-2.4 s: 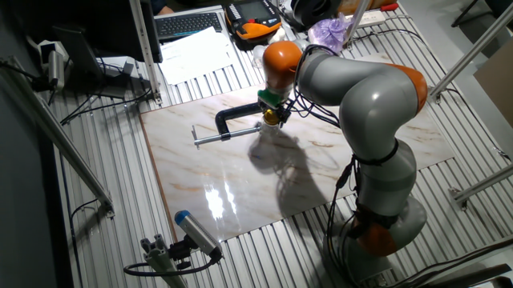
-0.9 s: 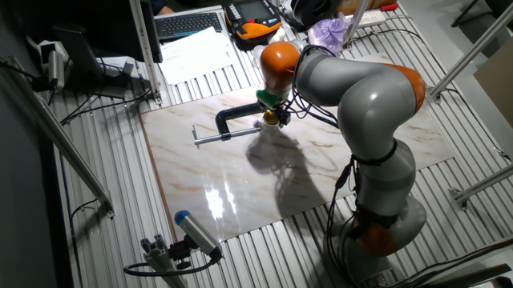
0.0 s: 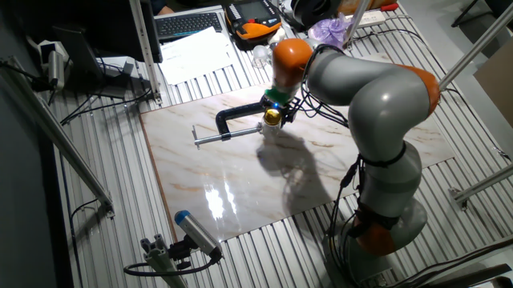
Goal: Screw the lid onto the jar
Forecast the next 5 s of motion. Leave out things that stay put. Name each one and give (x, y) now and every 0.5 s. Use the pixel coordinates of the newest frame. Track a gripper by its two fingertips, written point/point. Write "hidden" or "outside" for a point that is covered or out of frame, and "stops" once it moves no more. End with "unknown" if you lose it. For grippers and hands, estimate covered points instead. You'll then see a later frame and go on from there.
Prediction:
gripper: (266, 110)/(283, 121) (267, 105)/(284, 113) (266, 106)/(277, 109) (268, 108)/(275, 109) (269, 113)/(269, 113) (273, 109)/(273, 109) stops

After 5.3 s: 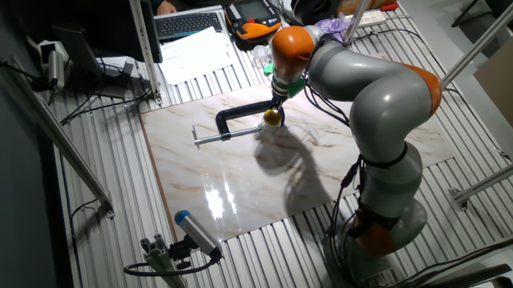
gripper: (276, 108)/(276, 108) (276, 108)/(276, 108) (275, 109)/(275, 109) (274, 111)/(274, 111) (269, 115)/(274, 111) (267, 116)/(276, 110) stops

